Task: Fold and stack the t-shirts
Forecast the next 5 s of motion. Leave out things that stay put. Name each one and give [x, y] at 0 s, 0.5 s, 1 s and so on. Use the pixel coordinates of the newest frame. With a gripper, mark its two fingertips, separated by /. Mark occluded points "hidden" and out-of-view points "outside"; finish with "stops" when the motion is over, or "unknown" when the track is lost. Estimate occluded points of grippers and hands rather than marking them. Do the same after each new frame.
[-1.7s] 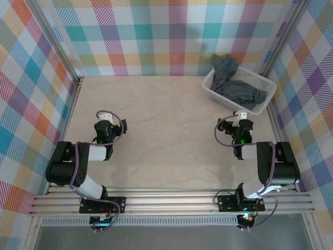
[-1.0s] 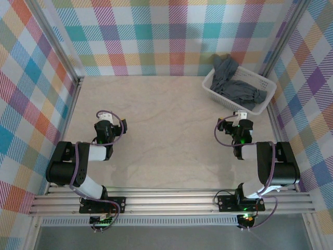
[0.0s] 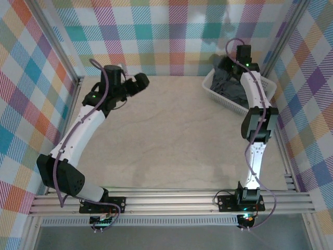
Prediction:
dark gray t-shirt: [235, 85] [232, 78] [229, 71] [209, 80] [177, 113] [174, 135] [174, 135] [166, 133] [152, 131] [151, 132] [163, 124]
robot's left gripper: [130, 88]/[145, 80] [135, 103]/[150, 95] [130, 102]/[144, 94] [128, 101]/[141, 92] [114, 105]/[128, 95] [142, 139]/[156, 135] [183, 166]/[199, 173] [160, 137]/[160, 137] [125, 125]/[125, 125] [121, 125]/[121, 125] [127, 123]/[128, 123]
robot's right gripper: [223, 65]/[235, 72] [224, 88]/[231, 93] [230, 79]/[230, 79] [231, 2]/[231, 2] [189, 47]/[189, 47] [193, 117]/[203, 119] [211, 127]/[220, 132] [210, 124]/[219, 128] [189, 133]/[197, 136] [181, 138]/[187, 141] [188, 119]/[188, 119]

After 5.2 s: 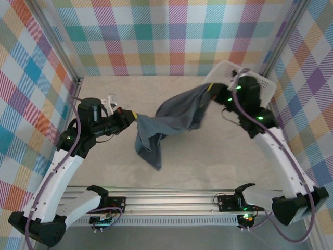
dark gray t-shirt: [171, 119] [207, 105] [169, 125] [169, 125] [169, 125] [169, 125] [168, 125] [168, 124] [165, 122] [165, 125] [164, 126]
robot's left gripper: [136, 116]/[137, 116] [147, 104]/[147, 104] [113, 137]/[119, 129] [145, 140]/[153, 140] [152, 130]/[159, 132] [156, 128]/[164, 130] [158, 130]/[158, 130] [154, 118]/[154, 118] [136, 109]/[136, 109] [103, 110]/[103, 109] [97, 110]/[97, 110]
robot's right gripper: [210, 87]/[210, 87] [222, 38]/[222, 38] [163, 89]/[171, 93] [195, 133]/[202, 137] [204, 137]/[210, 142] [204, 139]/[211, 144] [205, 139]/[211, 144] [205, 142]/[211, 147] [210, 140]/[210, 140] [229, 124]/[229, 124] [237, 119]/[237, 119]

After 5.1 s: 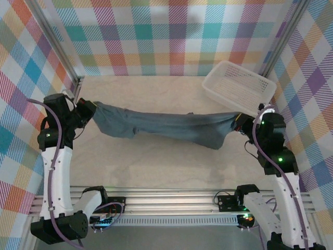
dark gray t-shirt: [164, 126] [165, 124] [166, 127] [166, 129] [166, 129] [165, 128] [155, 115] [147, 118] [143, 110] [139, 99] [133, 115]
robot's left gripper: [93, 105]/[93, 105] [102, 110]/[102, 110] [106, 118]/[106, 118] [106, 118]/[106, 118] [105, 118]/[105, 117] [105, 116]/[105, 116] [88, 86]/[88, 85] [48, 71]/[48, 70] [71, 61]/[71, 61] [61, 63]/[61, 63] [98, 148]/[101, 138]
robot's right gripper: [240, 116]/[241, 116] [217, 100]/[224, 104] [211, 141]/[219, 146] [203, 152]/[211, 155] [201, 153]/[206, 155] [204, 145]/[204, 145] [215, 84]/[215, 84] [223, 68]/[223, 68] [195, 51]/[195, 51] [213, 37]/[213, 37] [205, 123]/[211, 127]

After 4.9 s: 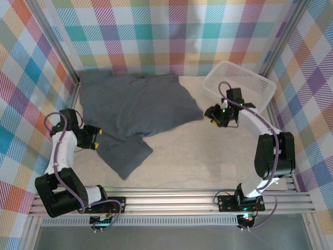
dark gray t-shirt: [133, 115] [133, 117] [136, 119] [149, 123] [156, 125] [156, 125] [156, 125] [155, 125] [153, 123] stops
white plastic laundry basket: [239, 88] [239, 88] [239, 88] [239, 88] [239, 88] [241, 88] [244, 88] stops
robot's left gripper: [97, 143]/[100, 133] [107, 143]/[110, 138] [111, 139]/[114, 134] [118, 146]/[121, 141] [113, 129]/[117, 124] [111, 124]/[115, 119] [112, 127]/[116, 123] [111, 132]/[114, 129] [107, 143]/[109, 140] [101, 127]/[105, 123] [111, 164]/[117, 157]
robot's right gripper: [205, 116]/[210, 120] [188, 117]/[194, 119] [185, 118]/[190, 120] [207, 138]/[212, 140] [206, 111]/[213, 115] [210, 95]/[216, 99] [211, 93]/[217, 97] [198, 120]/[204, 122] [202, 128]/[207, 130] [196, 124]/[201, 127] [201, 123]/[209, 127]

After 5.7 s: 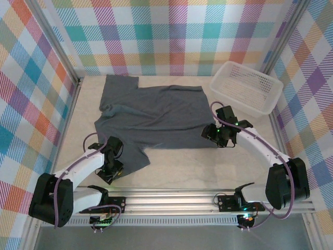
dark gray t-shirt: [151, 122] [151, 122] [151, 122] [151, 123] [153, 128] [155, 131] [156, 131] [157, 127] [157, 121] [156, 119] [156, 117]
robot's left gripper: [112, 181]/[118, 175] [112, 169]/[112, 169] [112, 170]/[112, 170] [111, 168]/[111, 168] [105, 169]/[105, 169] [112, 169]/[112, 169] [123, 164]/[123, 164] [117, 135]/[117, 135] [111, 124]/[111, 124] [109, 111]/[109, 111] [111, 107]/[111, 107]
robot's right gripper: [204, 136]/[212, 140] [211, 143]/[217, 148] [214, 143]/[218, 148] [217, 144]/[217, 144] [221, 153]/[221, 153] [222, 161]/[222, 161] [225, 159]/[226, 160] [222, 155]/[223, 155] [221, 144]/[221, 144] [218, 133]/[218, 133] [217, 131]/[217, 131]

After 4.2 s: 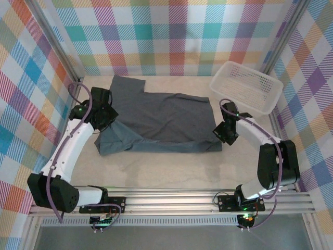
robot's left gripper: [109, 119]/[109, 119] [110, 110]/[110, 110] [113, 107]/[113, 107] [112, 107]/[112, 107] [104, 106]/[104, 106] [102, 109]/[102, 109] [101, 108]/[107, 104] [96, 146]/[104, 135] [100, 145]/[104, 138] [97, 142]/[97, 142] [93, 143]/[93, 143]
robot's right gripper: [220, 139]/[220, 139] [218, 133]/[218, 133] [217, 131]/[217, 131] [217, 131]/[217, 131] [223, 127]/[223, 127] [219, 126]/[219, 126] [215, 120]/[220, 124] [216, 132]/[224, 139] [214, 139]/[219, 145] [217, 141]/[217, 141] [219, 142]/[219, 142]

